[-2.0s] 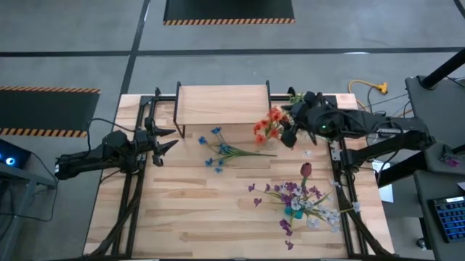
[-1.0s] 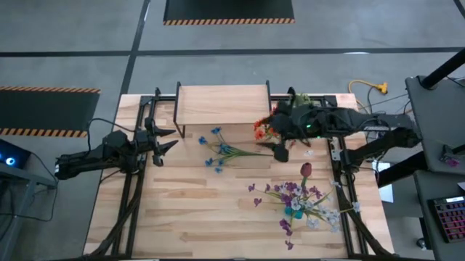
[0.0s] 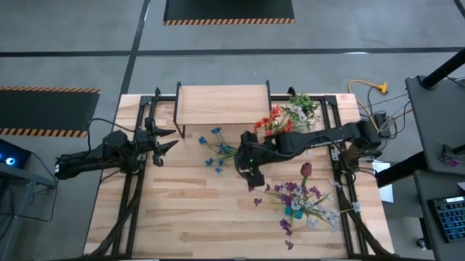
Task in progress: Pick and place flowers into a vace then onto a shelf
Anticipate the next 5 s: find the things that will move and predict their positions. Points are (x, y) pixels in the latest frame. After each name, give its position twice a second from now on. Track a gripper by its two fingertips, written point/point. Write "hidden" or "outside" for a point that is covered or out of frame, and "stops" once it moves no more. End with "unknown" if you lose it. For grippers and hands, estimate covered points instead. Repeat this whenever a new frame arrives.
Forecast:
blue flower bunch: (227, 151) (227, 151) (227, 151) (227, 151) (227, 151) (227, 154) (223, 161) (225, 152) (230, 131) (241, 118) (244, 116)
robot's right gripper: (241, 172)/(239, 156) (239, 178)/(236, 162) (242, 170)/(242, 155) (245, 164)/(245, 150) (245, 165)/(245, 152) (246, 160)/(246, 155) (247, 163)/(247, 162) (239, 161)/(239, 161) (241, 142)/(241, 142) (257, 129)/(257, 129) (257, 126)/(257, 126)

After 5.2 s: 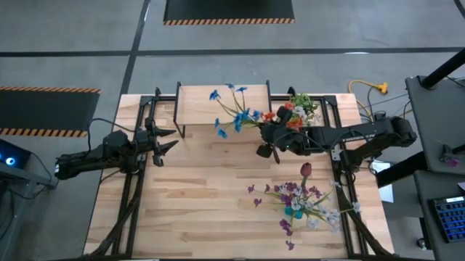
blue flower bunch: (242, 116) (250, 112) (257, 106) (258, 107) (257, 112) (256, 116) (259, 119) (264, 122) stops
robot's right gripper: (258, 124)/(258, 124) (260, 122)/(260, 122) (263, 121)/(263, 121) (265, 124)/(265, 124) (267, 128)/(268, 128) (266, 134)/(266, 134) (264, 134)/(265, 133) (262, 135)/(267, 129) (259, 135)/(264, 127) (256, 139)/(263, 126) (254, 138)/(260, 124)

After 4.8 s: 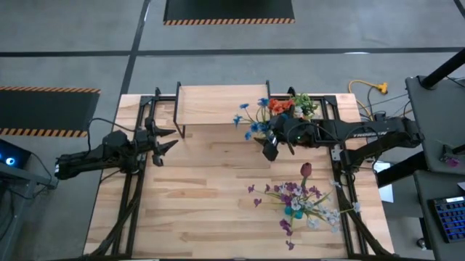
blue flower bunch: (262, 124) (263, 127) (265, 128) (266, 129) (266, 129) (268, 131) stops
orange flower bunch: (283, 114) (281, 113) (279, 113) (279, 112) (281, 112) (278, 109) (283, 110) (291, 112) (301, 120) (297, 118) (287, 117)
robot's right gripper: (254, 138)/(262, 124) (254, 140)/(260, 125) (254, 143)/(259, 126) (257, 146)/(259, 129) (261, 147)/(263, 131) (257, 147)/(260, 130) (263, 145)/(266, 128) (268, 149)/(269, 134) (275, 156)/(278, 142) (275, 146)/(277, 131) (270, 149)/(271, 135)

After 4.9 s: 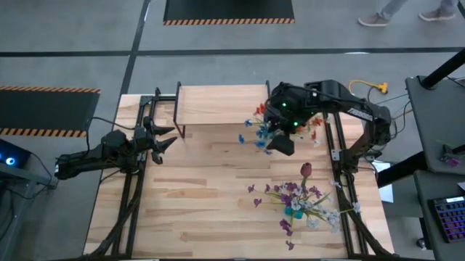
orange flower bunch: (288, 118) (286, 115) (284, 112) (281, 110) (283, 109) (285, 106) (286, 104) (287, 101) (289, 109) (292, 118) (295, 128)
robot's right gripper: (268, 148)/(269, 133) (271, 148)/(271, 133) (267, 142)/(268, 126) (268, 139)/(268, 122) (267, 137)/(267, 119) (270, 135)/(269, 117) (276, 132)/(271, 113) (274, 125)/(268, 105) (277, 127)/(270, 109) (282, 149)/(271, 130) (295, 161)/(280, 141)

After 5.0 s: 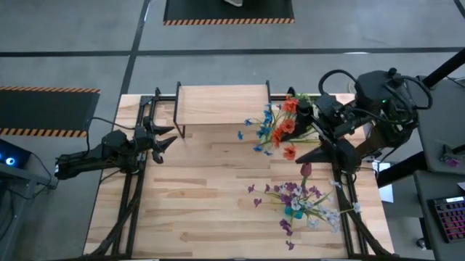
orange flower bunch: (295, 128) (301, 139) (306, 142) (301, 138) (290, 133) (279, 130) (275, 132) (273, 130) (271, 128) stops
robot's right gripper: (295, 161)/(280, 141) (305, 175)/(287, 155) (309, 177)/(295, 158) (290, 160)/(286, 140) (274, 159)/(274, 139) (262, 160)/(264, 140) (251, 162)/(255, 144) (252, 150)/(258, 132) (244, 148)/(252, 133) (239, 147)/(249, 133) (238, 143)/(249, 129)

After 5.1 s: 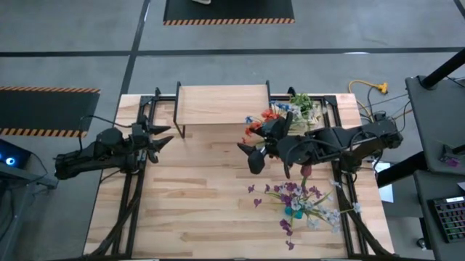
blue flower bunch: (272, 122) (275, 118) (285, 111) (284, 111) (282, 110) (282, 110) (281, 110) stops
orange flower bunch: (269, 128) (273, 128) (276, 134) (280, 131) (282, 129) (280, 126) (279, 122) (280, 116) (282, 109) (283, 112) (285, 114)
white flowers with greenery: (302, 113) (303, 109) (302, 102) (303, 103) (304, 104) stops
robot's left gripper: (172, 128)/(174, 136) (172, 128)/(174, 136) (172, 128)/(174, 136) (172, 128)/(174, 136) (172, 128)/(174, 136) (172, 128)/(174, 136) (172, 128)/(174, 136) (172, 129)/(174, 136) (178, 138)/(177, 148) (212, 125)/(212, 142) (249, 128)/(245, 146)
robot's right gripper: (239, 143)/(250, 129) (245, 143)/(256, 130) (245, 148)/(256, 136) (255, 133)/(266, 124) (260, 127)/(269, 120) (258, 127)/(268, 119) (255, 124)/(266, 116) (254, 118)/(265, 107) (255, 117)/(263, 105) (259, 128)/(264, 112) (261, 132)/(266, 115)

